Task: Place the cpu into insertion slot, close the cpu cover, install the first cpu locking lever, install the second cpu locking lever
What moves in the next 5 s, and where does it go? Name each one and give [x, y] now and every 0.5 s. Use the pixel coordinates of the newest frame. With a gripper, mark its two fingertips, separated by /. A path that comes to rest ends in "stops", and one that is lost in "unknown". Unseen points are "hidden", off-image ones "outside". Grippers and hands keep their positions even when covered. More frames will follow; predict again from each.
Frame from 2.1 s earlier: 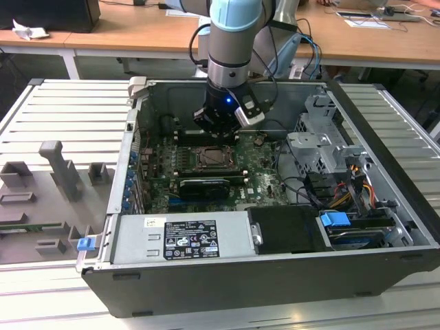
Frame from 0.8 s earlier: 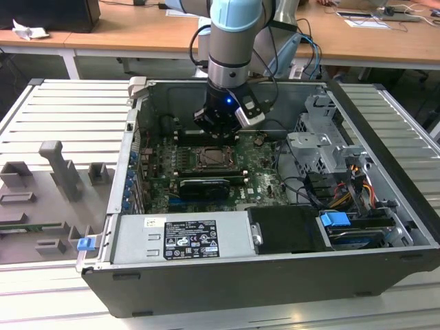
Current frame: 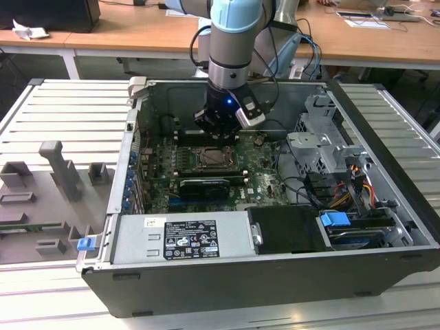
gripper: [220, 146]/[220, 146] [220, 145]/[220, 145] [221, 142]/[221, 142] [221, 143]/[221, 143] [221, 143]/[221, 143] [221, 144]/[221, 144] [221, 144]/[221, 144] [221, 145]/[221, 145] [222, 136]/[221, 136] [222, 133]/[222, 133] [223, 140]/[223, 140]

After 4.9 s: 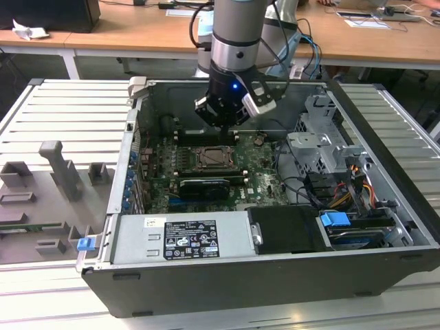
metal cpu locking lever: [226, 161] [226, 161] [226, 161] [226, 161] [225, 161] [222, 162] [217, 164] [216, 165] [215, 166] stops
gripper: [223, 139]/[223, 139] [223, 146]/[223, 146] [224, 152]/[224, 152] [225, 158]/[224, 158] [223, 159]/[223, 159] [220, 161]/[220, 161] [208, 164]/[207, 165] [207, 164]/[207, 164] [204, 166]/[204, 166] [201, 170]/[201, 171] [198, 170]/[198, 170]

